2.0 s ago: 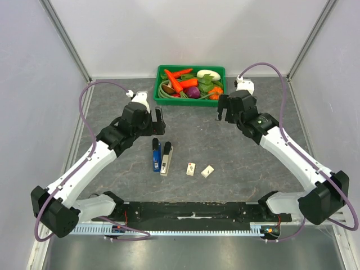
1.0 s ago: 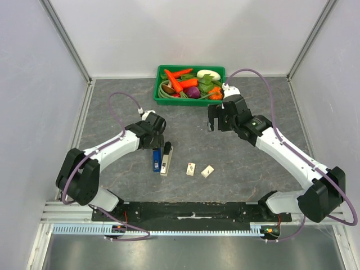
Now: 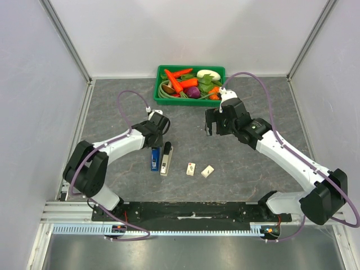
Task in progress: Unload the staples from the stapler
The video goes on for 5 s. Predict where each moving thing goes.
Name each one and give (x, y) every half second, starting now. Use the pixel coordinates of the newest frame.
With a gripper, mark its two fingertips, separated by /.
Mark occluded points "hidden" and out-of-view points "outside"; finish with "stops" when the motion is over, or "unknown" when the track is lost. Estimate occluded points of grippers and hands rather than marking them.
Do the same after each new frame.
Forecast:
blue stapler: (155, 155) (157, 147) (166, 158) (172, 173) (172, 175) (172, 176) (172, 176) (171, 171) (168, 158) (172, 148) (172, 146)
robot's left gripper: (153, 143)/(157, 143) (155, 131)/(160, 132) (172, 147)/(175, 150) (178, 161)/(178, 166) (179, 164)/(178, 169) (178, 166)/(178, 170) (179, 164)/(178, 169) (181, 152)/(181, 157) (178, 126)/(179, 129) (177, 112)/(179, 115) (176, 113)/(179, 116)
robot's right gripper: (206, 128)/(225, 125) (204, 130)/(221, 125) (191, 149)/(201, 135) (187, 173)/(189, 153) (181, 179)/(182, 162) (180, 172)/(180, 167) (184, 171)/(184, 171) (190, 175)/(190, 175) (184, 175)/(184, 175) (171, 180)/(171, 180) (173, 163)/(174, 162)

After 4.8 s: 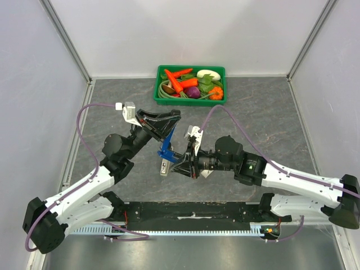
blue stapler: (172, 146) (173, 145) (178, 139) (181, 132) (185, 123) (188, 115) (181, 110) (167, 112) (167, 115) (166, 118) (162, 122)
robot's left gripper: (177, 112)/(179, 115) (177, 113)/(180, 115) (182, 107)/(185, 108) (191, 97)/(195, 98) (199, 87)/(203, 88) (201, 86)/(205, 87) (185, 75)/(189, 76) (168, 81)/(173, 82) (168, 85)/(173, 86) (168, 98)/(172, 99) (164, 104)/(169, 105)
robot's right gripper: (170, 169)/(170, 168) (183, 150)/(183, 150) (178, 140)/(178, 140) (180, 128)/(180, 128) (183, 123)/(183, 123) (185, 120)/(185, 120) (199, 107)/(199, 107) (191, 132)/(191, 132) (178, 144)/(178, 144) (179, 126)/(179, 126) (190, 120)/(190, 120)

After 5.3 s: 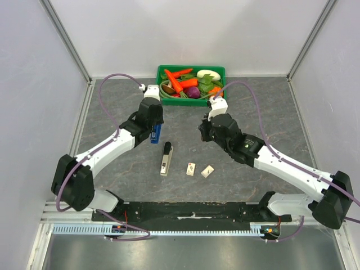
blue stapler: (156, 125) (144, 125) (144, 123) (144, 127) (144, 127) (144, 127) (144, 127) (144, 127) (144, 127) hidden (144, 127)
beige and black stapler: (166, 159) (166, 159) (166, 159) (166, 159) (166, 159) (166, 159) (166, 159) (166, 159) (171, 158) (178, 164) (180, 171)
robot's left gripper: (154, 112)/(159, 112) (140, 121)/(144, 120) (141, 113)/(146, 113) (141, 112)/(148, 112) (155, 114)/(164, 114) (162, 137)/(176, 140) (162, 143)/(176, 147) (165, 147)/(170, 148) (172, 147)/(176, 148) (185, 152)/(187, 155) (186, 159)/(186, 163)
robot's right gripper: (200, 126)/(200, 126) (205, 139)/(205, 139) (203, 141)/(206, 140) (201, 142)/(210, 139) (202, 143)/(214, 139) (205, 144)/(219, 140) (204, 146)/(217, 141) (203, 147)/(217, 142) (205, 147)/(217, 142) (199, 151)/(206, 142) (196, 163)/(199, 154)

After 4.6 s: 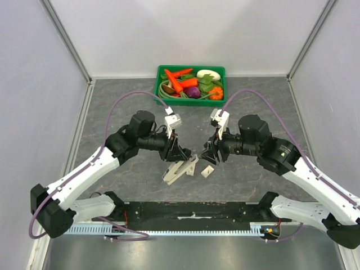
beige and black stapler: (179, 168) (180, 172) (180, 174) (177, 169) (180, 148) (184, 138) (182, 146) (179, 157) (179, 160) (179, 160) (176, 159)
robot's left gripper: (185, 155)/(187, 158) (186, 160)/(187, 164) (187, 162)/(187, 166) (189, 160)/(189, 164) (191, 128)/(193, 132) (192, 118)/(195, 121) (193, 127)/(196, 131) (193, 144)/(193, 148) (194, 148)/(193, 152) (195, 148)/(194, 152) (195, 137)/(195, 141)
robot's right gripper: (198, 155)/(203, 146) (194, 166)/(197, 157) (191, 167)/(192, 163) (193, 173)/(194, 172) (187, 176)/(187, 175) (180, 165)/(180, 165) (194, 149)/(198, 142) (198, 157)/(204, 143) (191, 159)/(194, 149) (190, 161)/(191, 159) (187, 172)/(188, 170)

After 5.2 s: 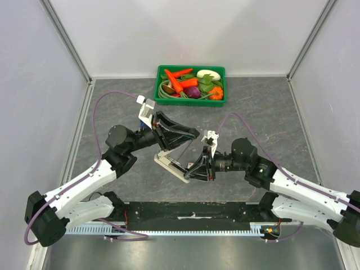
beige and black stapler: (174, 157) (175, 149) (175, 146) (174, 146) (171, 149) (167, 145) (169, 142) (172, 139) (182, 137) (185, 143) (176, 138)
robot's left gripper: (195, 131)/(195, 135) (191, 114)/(192, 117) (185, 109)/(187, 111) (182, 110)/(185, 111) (182, 115)/(185, 116) (173, 113)/(177, 113) (171, 109)/(176, 109) (177, 104)/(182, 105) (189, 107)/(193, 109) (192, 127)/(196, 130) (177, 118)/(182, 120)
robot's right gripper: (185, 175)/(185, 173) (177, 179)/(177, 177) (176, 175)/(176, 173) (174, 174)/(176, 170) (169, 166)/(171, 161) (167, 157)/(168, 154) (167, 153)/(168, 151) (173, 150)/(175, 147) (184, 151)/(189, 144) (188, 149)/(194, 138) (193, 154)/(196, 151)

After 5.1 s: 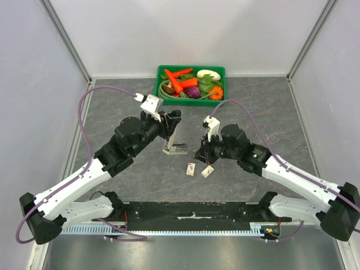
beige and black stapler: (174, 137) (174, 132) (176, 133) (177, 134) (174, 128) (158, 124) (154, 127) (154, 127) (154, 127) hidden (154, 127)
robot's left gripper: (175, 115)/(180, 117) (167, 105)/(172, 106) (173, 116)/(178, 118) (179, 123)/(183, 125) (173, 114)/(178, 115) (155, 115)/(159, 115) (149, 115)/(157, 115) (153, 102)/(167, 103) (176, 128)/(188, 133) (167, 140)/(178, 145) (167, 143)/(177, 148)
robot's right gripper: (193, 156)/(193, 156) (179, 156)/(179, 156) (181, 142)/(181, 142) (184, 138)/(184, 138) (194, 135)/(194, 135) (196, 143)/(196, 143) (195, 146)/(196, 146) (195, 146)/(205, 142) (200, 147)/(210, 144) (192, 150)/(202, 147) (189, 150)/(198, 147)

